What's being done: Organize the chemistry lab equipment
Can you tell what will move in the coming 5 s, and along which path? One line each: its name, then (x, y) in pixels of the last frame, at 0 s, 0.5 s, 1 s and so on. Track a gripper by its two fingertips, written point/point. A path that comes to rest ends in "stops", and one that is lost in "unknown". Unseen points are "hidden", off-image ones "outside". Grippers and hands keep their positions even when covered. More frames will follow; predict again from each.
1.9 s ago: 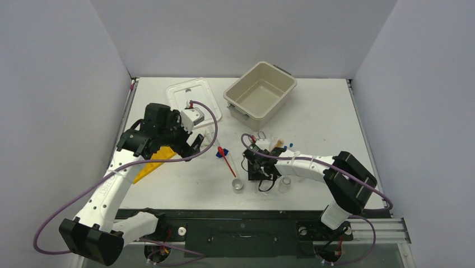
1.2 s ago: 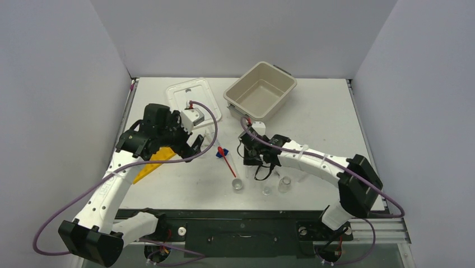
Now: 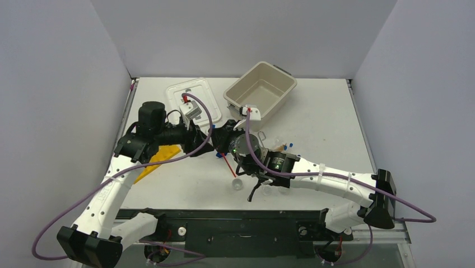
blue-capped test tube: (214, 133) (208, 137) (203, 142) (200, 146) (200, 146) (200, 147) hidden hidden (292, 151) stops
robot's left gripper: (210, 141)/(214, 147) (208, 144)/(208, 145) (201, 152)/(202, 152) (198, 153)/(199, 154) (197, 154)/(198, 155) (198, 154)/(198, 155) (197, 155)/(198, 155) (195, 148)/(201, 162) (191, 143)/(204, 159) (191, 139)/(205, 153) (189, 139)/(204, 153)
robot's right gripper: (209, 133)/(209, 133) (207, 133)/(210, 133) (210, 132)/(215, 132) (204, 140)/(211, 141) (203, 140)/(209, 140) (198, 144)/(204, 144) (197, 151)/(199, 151) (201, 148)/(202, 148) (269, 149)/(270, 149) (304, 166)/(305, 166) (298, 170)/(300, 170)

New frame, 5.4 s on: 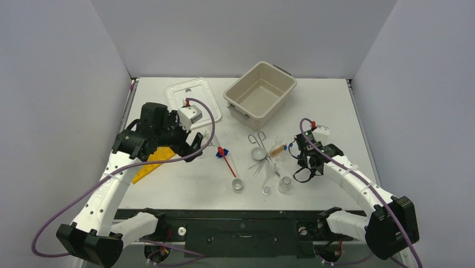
beige plastic bin: (260, 94) (260, 94) (260, 94) (260, 94) (260, 94) (260, 94) (260, 94) (260, 94) (260, 94) (257, 98) (251, 106)
blue-capped test tube: (292, 151) (295, 152) (296, 153) hidden hidden hidden (326, 181) (326, 181) (326, 181) hidden hidden
blue-capped test tube: (281, 144) (283, 144) (284, 145) hidden hidden hidden hidden hidden (324, 172) hidden hidden
clear plastic tube rack: (299, 172) (299, 172) (299, 172) hidden hidden hidden (321, 179) stops
robot's right gripper: (303, 166)/(304, 167) (302, 167)/(303, 167) (300, 169)/(306, 172) (295, 165)/(299, 167) (283, 169)/(284, 169) (290, 168)/(290, 168) (306, 167)/(307, 168) (300, 176)/(303, 177) (287, 111)/(293, 115) (276, 101)/(282, 105) (274, 103)/(277, 105)

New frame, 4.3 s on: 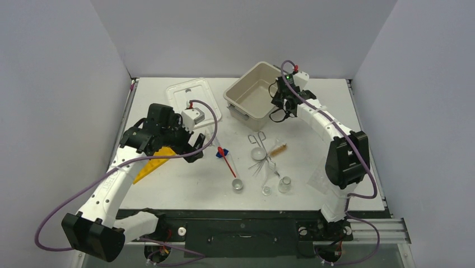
beige plastic bin: (259, 95) (253, 104) (247, 112) (243, 118) (244, 118) (244, 118) (248, 117) (257, 116) (257, 115) (260, 113) (260, 113)
metal crucible tongs: (264, 152) (267, 158) (270, 164) (272, 167) stops
test tube brush with tan bristles: (270, 155) (274, 160) (278, 165) (281, 168) stops
small round dish: (258, 153) (259, 159) (261, 165) stops
metal tweezers: (258, 169) (262, 172) (265, 174) stops
robot's left gripper: (188, 142)/(203, 155) (188, 143)/(202, 156) (187, 143)/(202, 156) (191, 142)/(206, 154) (202, 131)/(218, 140) (197, 126)/(214, 135) (195, 126)/(212, 135) (200, 110)/(217, 118) (198, 101)/(216, 108) (185, 105)/(203, 114) (185, 119)/(202, 128)
robot's right gripper: (276, 104)/(282, 107) (275, 102)/(279, 105) (271, 116)/(272, 116) (262, 120)/(265, 124) (281, 109)/(286, 113) (268, 81)/(274, 83) (266, 102)/(266, 102) (264, 118)/(264, 118) (252, 106)/(258, 107) (287, 163)/(295, 166) (297, 185)/(303, 188)

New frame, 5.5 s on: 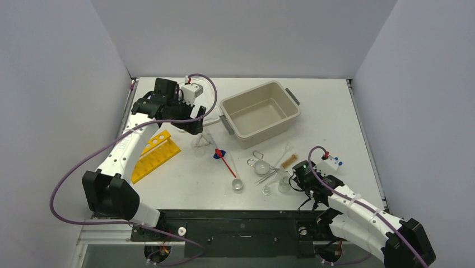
metal crucible tongs: (272, 167) (270, 166) (267, 164) (270, 156) (278, 147) (276, 142) (268, 142) (262, 129) (259, 113) (257, 105) (256, 112)
test tube brush with tan bristles: (281, 168) (279, 167) (278, 167) (270, 155) (274, 148) (278, 145) (280, 146) (282, 147) stops
robot's right gripper: (298, 182)/(302, 186) (295, 180)/(298, 184) (293, 180)/(294, 180) (298, 159)/(298, 159) (302, 147)/(302, 147) (293, 130)/(293, 130) (281, 126)/(282, 126) (276, 108)/(276, 108) (281, 95)/(281, 95) (271, 91)/(271, 91) (268, 103)/(273, 104)

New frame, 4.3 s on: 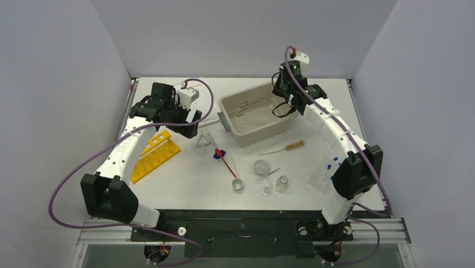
beige plastic bin: (258, 113) (258, 113) (258, 113) (259, 113) (260, 118) (261, 122) stops
metal crucible tongs: (258, 103) (257, 110) (256, 117) (256, 124) (257, 129) (259, 133) stops
robot's right gripper: (274, 89)/(274, 89) (268, 97)/(270, 98) (268, 101)/(276, 103) (287, 96)/(296, 99) (296, 120)/(298, 120) (297, 124)/(303, 127) (300, 148)/(303, 151) (289, 154)/(293, 157) (284, 157)/(291, 161) (287, 158)/(292, 161) (291, 160)/(291, 160)

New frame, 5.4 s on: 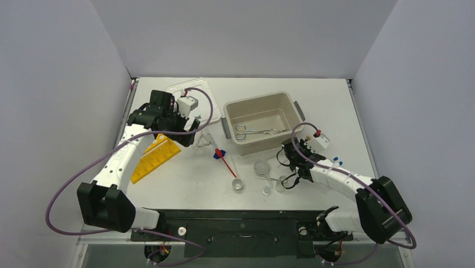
test tube brush with tan bristles: (293, 148) (312, 134) (278, 107) hidden (264, 128) stops
robot's right gripper: (293, 156)/(293, 156) (306, 139)/(306, 139) (271, 114)/(271, 114) (255, 111)/(259, 117) (271, 114)/(275, 120) (289, 148)/(293, 154) (280, 151)/(285, 157) (279, 151)/(284, 157) (282, 153)/(284, 156) (289, 159)/(289, 160) (299, 154)/(299, 154)

